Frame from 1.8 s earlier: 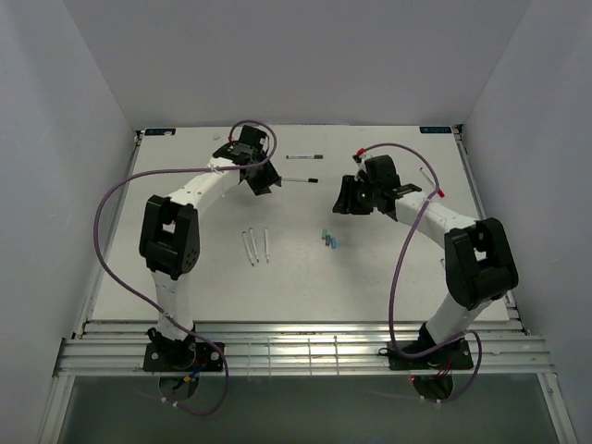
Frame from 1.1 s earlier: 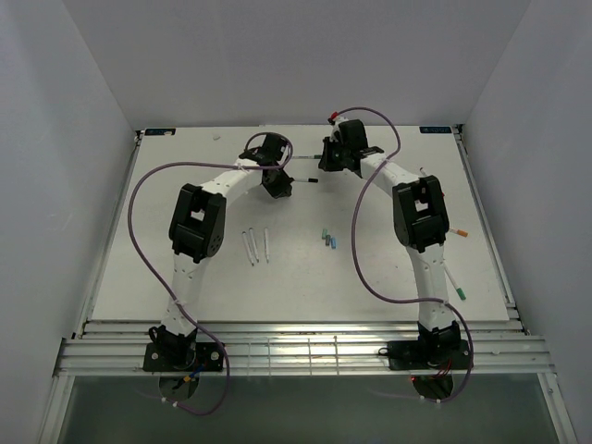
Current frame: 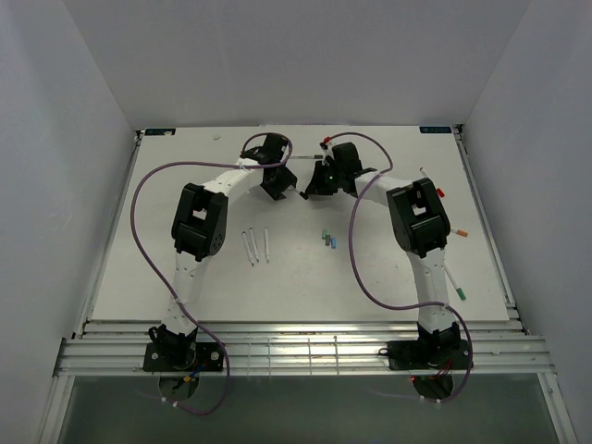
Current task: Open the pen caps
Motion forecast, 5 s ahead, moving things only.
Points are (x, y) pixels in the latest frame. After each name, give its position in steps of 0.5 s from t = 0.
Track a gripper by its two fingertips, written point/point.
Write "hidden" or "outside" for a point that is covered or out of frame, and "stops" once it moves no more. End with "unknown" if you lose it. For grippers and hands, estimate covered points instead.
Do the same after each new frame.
white pen with black tip: (291, 187) (290, 186) (289, 186) (280, 193) (268, 217) (284, 234) (287, 230) (286, 229) (285, 229) hidden (282, 228)
black pen cap: (303, 195) (299, 198) (297, 199) (284, 207) (271, 233) (289, 253) (292, 249) (294, 247) (295, 248) hidden hidden
robot's left gripper: (283, 196)/(292, 187) (286, 191)/(294, 184) (283, 191)/(290, 187) (282, 191)/(282, 191) (266, 212)/(266, 212) (285, 234)/(285, 234) (290, 228)/(290, 228) (287, 231)/(292, 227) (293, 233)/(295, 231) (292, 230)/(295, 228) (288, 226)/(290, 225)
robot's right gripper: (306, 193)/(306, 193) (304, 200)/(304, 200) (313, 199)/(313, 199) (335, 194)/(335, 194) (324, 244)/(334, 241) (288, 258)/(296, 254) (286, 252)/(292, 250) (286, 250)/(287, 250) (284, 252)/(286, 251) (290, 245)/(293, 244) (284, 273)/(285, 272)

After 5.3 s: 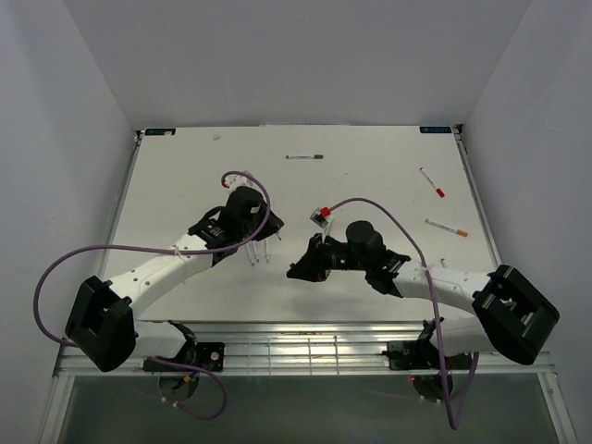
white pen with black tip: (271, 223) hidden (232, 251) stops
black pen cap: (293, 268) hidden hidden hidden (339, 241) stops
robot's left gripper: (278, 223)/(281, 222) (238, 244)/(242, 243) (231, 255)/(234, 255) (235, 252)/(239, 251) (233, 253)/(240, 251) (226, 239)/(248, 231) (252, 186)/(275, 178) (286, 158)/(286, 158) (294, 150)/(296, 150) (298, 142)/(302, 142) (297, 150)/(308, 151)
robot's right gripper: (287, 272)/(288, 271) (337, 245)/(339, 245) (348, 249)/(350, 249) (341, 242)/(344, 243) (337, 239)/(343, 240) (334, 238)/(345, 238) (329, 202)/(343, 203) (334, 186)/(345, 188) (341, 196)/(352, 196) (346, 201)/(357, 202) (350, 200)/(361, 200)

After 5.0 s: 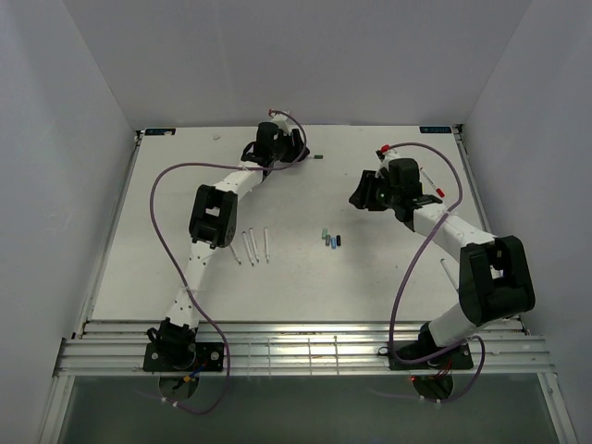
white pen with dark green tip: (302, 157) (303, 159) (304, 161) (305, 164) (304, 166) (305, 192) (319, 227) (327, 235) (327, 238) (326, 239) (325, 244)
dark green pen cap: (318, 157) (318, 155) (318, 155) (318, 155) (310, 152) (312, 179) (329, 211) (337, 218) (334, 220) hidden hidden
robot's left gripper: (297, 151)/(308, 152) (297, 156)/(310, 156) (297, 163)/(309, 164) (300, 165)/(311, 167) (303, 168)/(305, 168) (303, 190)/(305, 191) (316, 229)/(318, 229) (324, 238)/(326, 238) (325, 240)/(327, 240) (321, 243)/(333, 245) (332, 250)/(332, 250)
robot's right gripper: (351, 199)/(361, 200) (354, 202)/(364, 203) (356, 205)/(366, 206) (362, 207)/(372, 207) (363, 211)/(374, 211) (355, 220)/(367, 220) (333, 216)/(342, 219) (331, 210)/(336, 213) (330, 216)/(331, 216) stops

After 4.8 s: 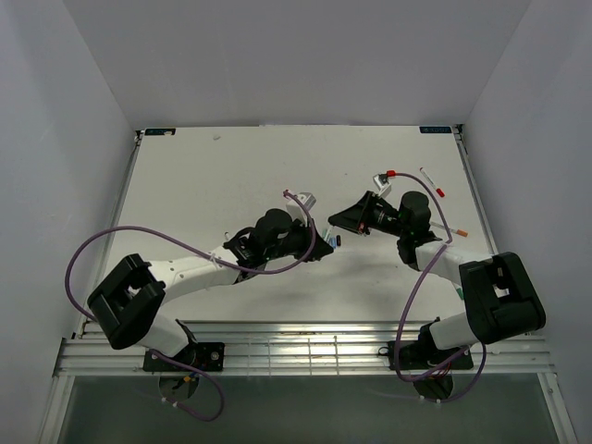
white pen with dark green tip: (326, 240) (323, 253) (320, 265) hidden hidden hidden (225, 247) stops
robot's left gripper: (332, 249)/(332, 249) (326, 250)/(327, 251) (328, 275)/(328, 275) (277, 253)/(278, 253) (220, 255)/(221, 254) (218, 254)/(219, 253) (222, 251)/(227, 249) (224, 249)/(232, 245) (223, 253)/(236, 247) (225, 246)/(242, 237) (240, 240)/(260, 232)
robot's right gripper: (328, 218)/(329, 219) (322, 216)/(322, 216) (321, 199)/(321, 200) (345, 198)/(347, 198) (356, 228)/(358, 228) (354, 235)/(356, 236) (350, 242)/(352, 243) (346, 241)/(351, 242) (343, 234)/(352, 235) (394, 181)/(411, 185) (419, 175)/(441, 181)

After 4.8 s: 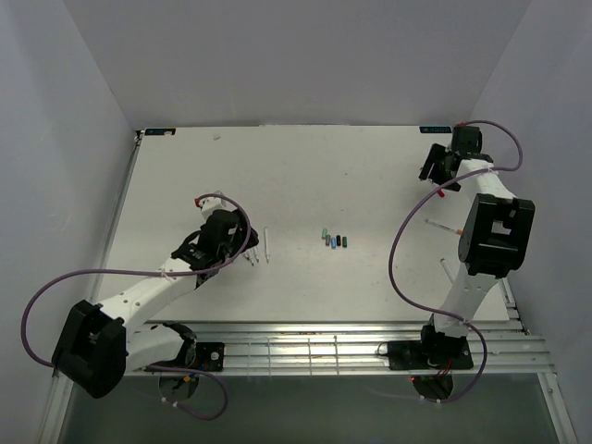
white pen with red cap: (432, 182) (432, 182) (429, 183) (419, 183) (370, 192) (324, 214) (307, 228) (301, 229) (301, 233) (302, 233) (300, 226)
robot's left gripper: (235, 241)/(255, 232) (242, 236)/(262, 229) (244, 237)/(265, 231) (244, 233)/(265, 227) (263, 225)/(278, 223) (284, 222)/(297, 226) (294, 225)/(305, 229) (302, 226)/(309, 229) (304, 229)/(307, 229) (306, 230)/(307, 230) (304, 223)/(306, 222)
robot's right gripper: (421, 179)/(440, 186) (422, 164)/(444, 169) (419, 172)/(436, 175) (424, 175)/(426, 176) (357, 167)/(359, 168) (312, 205)/(313, 205) (299, 209)/(300, 209) (292, 210)/(293, 211) (291, 212)/(295, 213) (310, 227)/(319, 226) (311, 243)/(316, 241)

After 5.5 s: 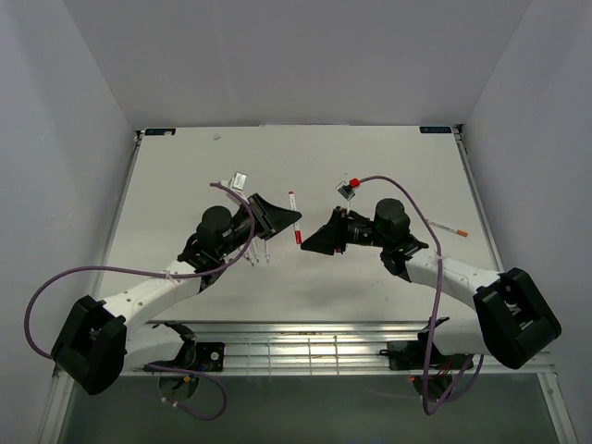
white pen with red cap: (295, 218) (294, 218) (293, 218) (289, 221) (288, 227) (287, 237) (282, 237) (272, 229) (268, 223) stops
robot's left gripper: (299, 215)/(301, 214) (299, 215)/(300, 214) (299, 213)/(300, 212) (288, 214)/(291, 213) (290, 223)/(292, 221) (285, 233)/(286, 231) (279, 233)/(280, 231) (267, 221)/(267, 219) stops
robot's right gripper: (300, 245)/(303, 242) (294, 242)/(294, 240) (290, 240)/(290, 240) (293, 236)/(295, 236) (299, 245)/(301, 244) (298, 255)/(299, 253) (294, 255)/(295, 254) (279, 258)/(283, 253) (274, 254)/(282, 246) (273, 240)/(281, 234) (274, 240)/(275, 239)

